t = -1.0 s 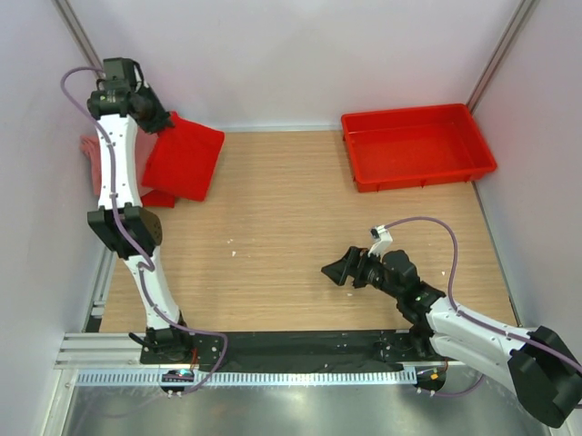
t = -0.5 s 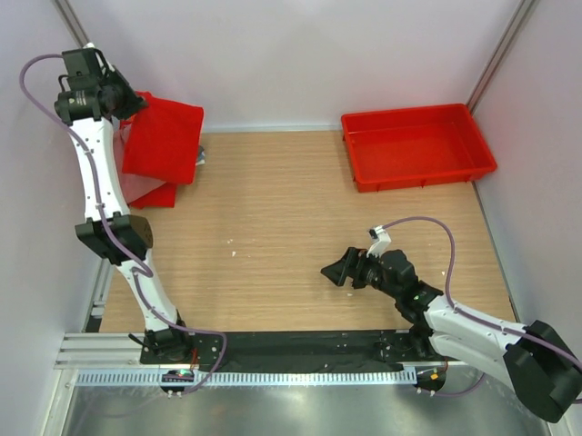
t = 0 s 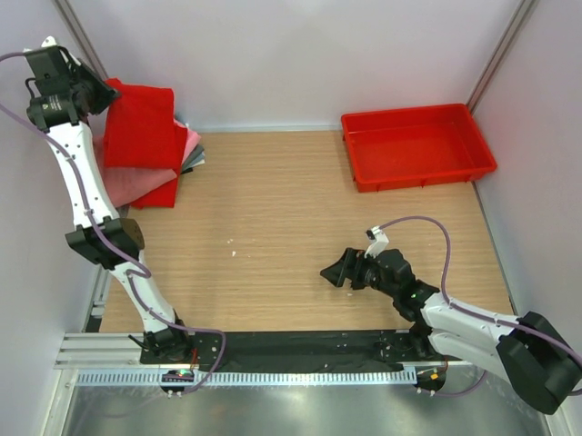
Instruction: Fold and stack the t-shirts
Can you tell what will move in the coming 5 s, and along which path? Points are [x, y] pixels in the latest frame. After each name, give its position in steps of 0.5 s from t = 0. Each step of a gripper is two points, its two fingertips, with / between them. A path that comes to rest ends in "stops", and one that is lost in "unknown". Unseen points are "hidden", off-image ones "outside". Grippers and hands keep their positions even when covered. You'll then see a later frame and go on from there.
folded red t-shirt: [139, 126] [138, 132] [138, 138] [136, 141] [134, 143] stops
robot's left gripper: [118, 93]/[119, 92] [114, 103]/[115, 102] [105, 111]/[107, 109] [97, 126]/[109, 117] [85, 126]/[110, 106] [44, 104]/[73, 76] [124, 148]/[156, 128] [154, 230]/[185, 219] [165, 232]/[192, 221] [177, 213]/[203, 209] [177, 214]/[206, 210]

